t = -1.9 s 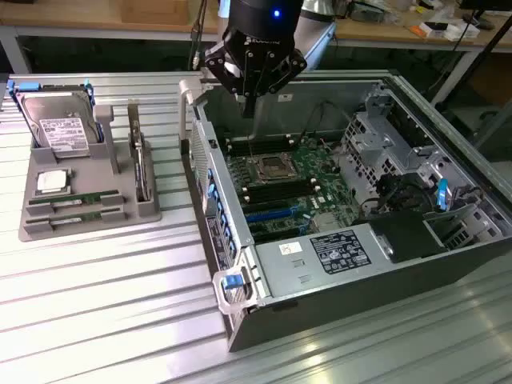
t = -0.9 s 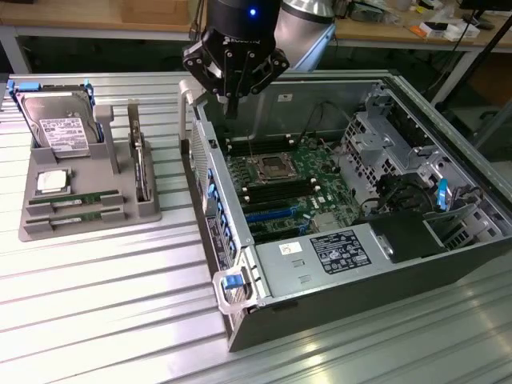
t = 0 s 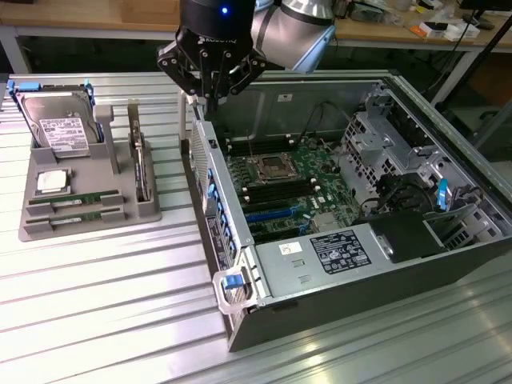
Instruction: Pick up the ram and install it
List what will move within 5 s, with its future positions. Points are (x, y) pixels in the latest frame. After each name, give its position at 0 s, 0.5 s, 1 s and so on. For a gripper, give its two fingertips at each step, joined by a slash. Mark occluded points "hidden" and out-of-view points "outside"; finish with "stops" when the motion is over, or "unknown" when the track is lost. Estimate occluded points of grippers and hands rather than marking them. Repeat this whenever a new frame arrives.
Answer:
gripper: (212, 116)/(212, 116) (207, 117)/(207, 117) (199, 117)/(199, 117) (191, 118)/(191, 118) (179, 118)/(179, 118) (168, 119)/(167, 119) (160, 119)/(160, 119) (146, 120)/(146, 120) (139, 121)/(138, 121) (129, 121)/(129, 121) (121, 122)/(120, 122)

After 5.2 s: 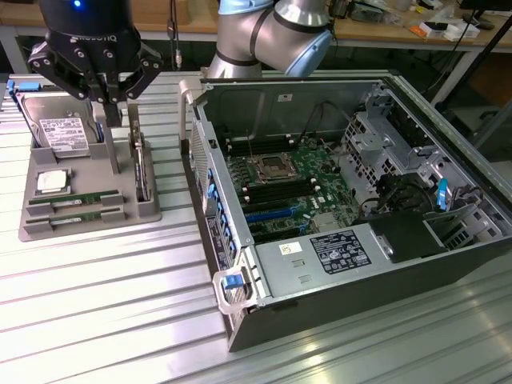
gripper: (116, 122)/(116, 122) (106, 123)/(106, 123) (93, 124)/(93, 124) (84, 124)/(83, 124) (75, 125)/(75, 125) (65, 125)/(64, 126) (54, 126)/(54, 126) (44, 127)/(44, 127) (36, 127)/(36, 127) (25, 128)/(24, 128) (16, 129)/(15, 129)

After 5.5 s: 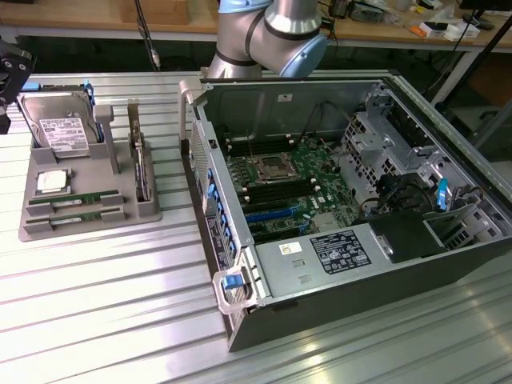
gripper: (4, 129)/(3, 129) outside outside outside (34, 130)/(33, 130) (65, 128)/(65, 128) stops

